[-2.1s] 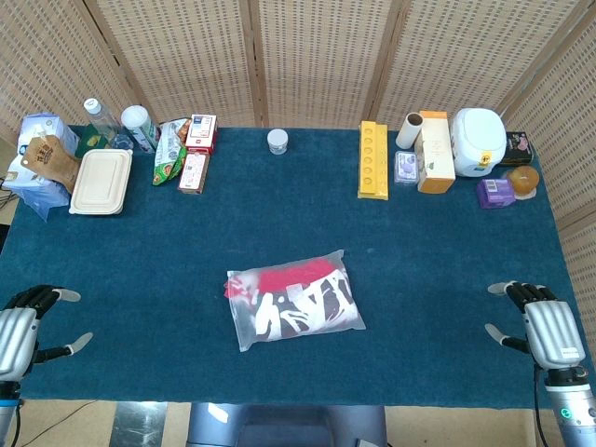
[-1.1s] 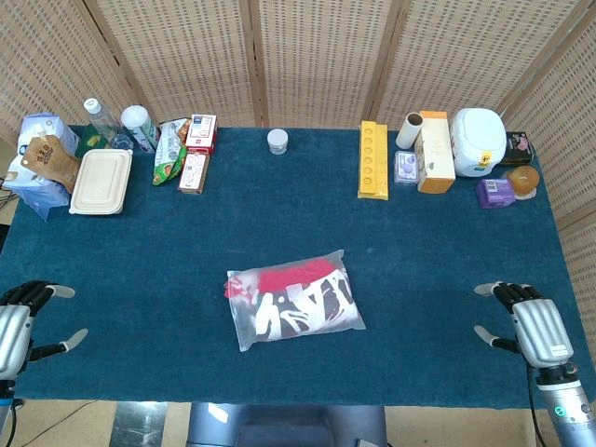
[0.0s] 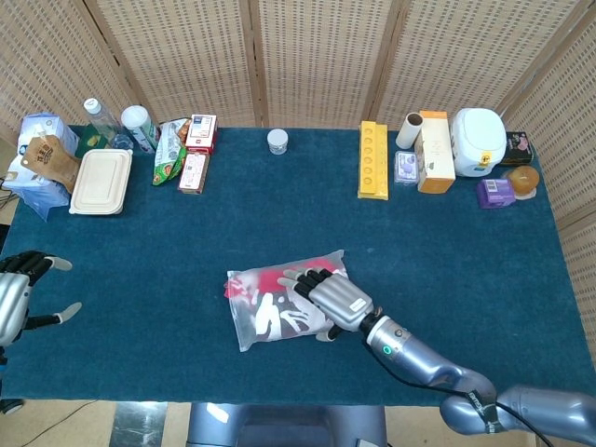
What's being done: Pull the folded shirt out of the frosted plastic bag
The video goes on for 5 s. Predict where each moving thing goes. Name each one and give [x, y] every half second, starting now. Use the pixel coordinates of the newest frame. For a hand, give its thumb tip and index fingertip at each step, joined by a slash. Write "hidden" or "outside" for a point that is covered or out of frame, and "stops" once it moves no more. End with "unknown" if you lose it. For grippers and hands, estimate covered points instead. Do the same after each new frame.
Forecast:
frosted plastic bag: [294, 300] [291, 298] [290, 297] [290, 296] [292, 299] [312, 303] [301, 318] [295, 333] [291, 343] stops
folded red, white and grey shirt: [295, 299] [292, 298] [291, 297] [291, 296] [292, 299] [310, 301] [301, 317] [296, 332] [292, 341] stops
left robot hand: [80, 305]/[71, 266] [72, 305]/[62, 267] [69, 305]/[58, 269] [68, 305]/[57, 269] [70, 309]/[61, 272] [101, 305]/[101, 267] [154, 294]/[168, 261] [185, 299]/[202, 270] [215, 312]/[235, 282] [231, 316]/[253, 290] [238, 313]/[260, 293]
right robot hand: [317, 337]/[278, 280] [318, 319]/[273, 267] [319, 312]/[275, 263] [321, 314]/[277, 267] [310, 309]/[277, 276] [318, 312]/[298, 278] [316, 325]/[294, 291] [313, 340]/[289, 305] [310, 349]/[286, 314] [310, 351]/[284, 316] [311, 347]/[287, 311]

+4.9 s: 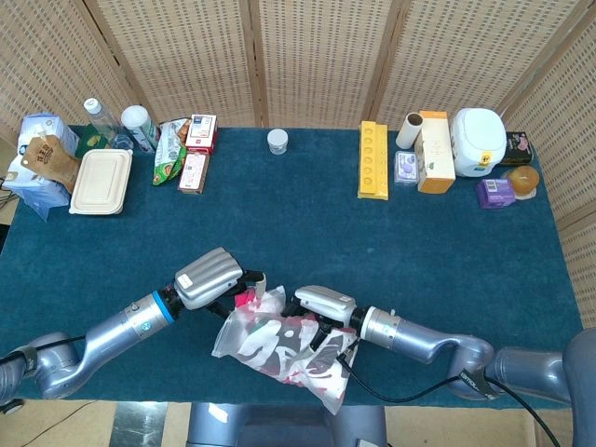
frosted plastic bag: [289, 345] [296, 333] [299, 325] [303, 319] [309, 314] [315, 308] stops
folded red, white and grey shirt: [291, 343] [297, 333] [300, 327] [304, 320] [311, 315] [316, 307] stops
left robot hand: [237, 315]/[260, 294] [242, 304]/[262, 290] [238, 297]/[250, 280] [244, 294]/[255, 278] [253, 289]/[261, 273] [259, 280]/[267, 266] [262, 277]/[268, 265] stops
right robot hand: [310, 350]/[285, 315] [317, 333]/[293, 298] [319, 328]/[299, 293] [322, 323]/[303, 290] [334, 316]/[314, 276] [357, 308]/[334, 245] [383, 323]/[354, 271] [386, 339]/[371, 310] [371, 341]/[355, 328] [350, 353]/[339, 347] [343, 357]/[332, 352]

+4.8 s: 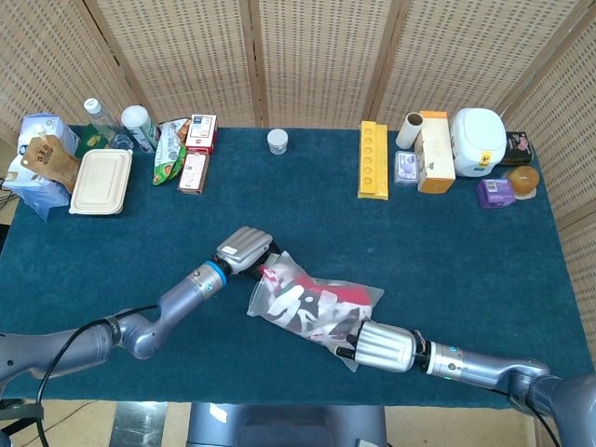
frosted plastic bag: [315, 308] [315, 309] [313, 312] [313, 315] [313, 314] [314, 303] [326, 294] [343, 286] [355, 281] [360, 278] [360, 273]
folded red, white and grey shirt: [315, 307] [315, 308] [313, 310] [312, 311] [307, 308] [295, 296] [277, 283] [259, 274] [249, 269] [246, 267] [245, 263]
left robot hand: [262, 275]/[269, 264] [263, 277]/[270, 265] [261, 276]/[268, 265] [261, 276]/[267, 266] [253, 273]/[259, 263] [233, 265]/[237, 255] [211, 254]/[216, 244] [193, 246]/[197, 236] [182, 241]/[187, 231] [179, 240]/[184, 229] [182, 241]/[183, 207]
right robot hand: [346, 356]/[335, 351] [339, 359]/[328, 353] [340, 362]/[330, 357] [341, 367]/[332, 363] [345, 365]/[335, 361] [353, 354]/[344, 348] [367, 342]/[359, 336] [384, 331]/[376, 325] [397, 324]/[388, 316] [403, 318]/[394, 311] [405, 313]/[391, 299]

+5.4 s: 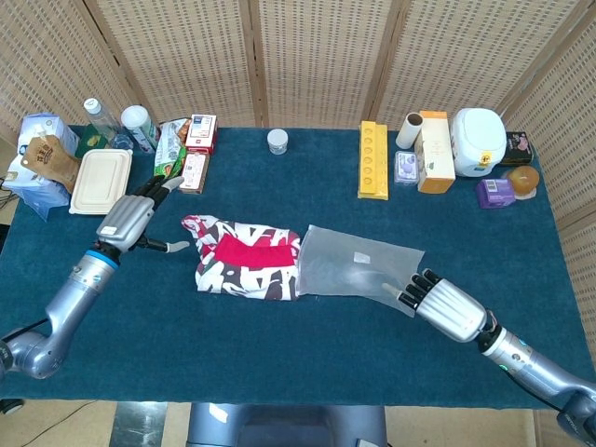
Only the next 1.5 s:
left robot hand: [188, 244]/[183, 179] [150, 256]/[136, 192] [107, 275]/[91, 222] [92, 306]/[69, 256]
right robot hand: [407, 309]/[384, 286] [440, 318]/[414, 264] [469, 314]/[461, 253] [495, 309]/[507, 265]

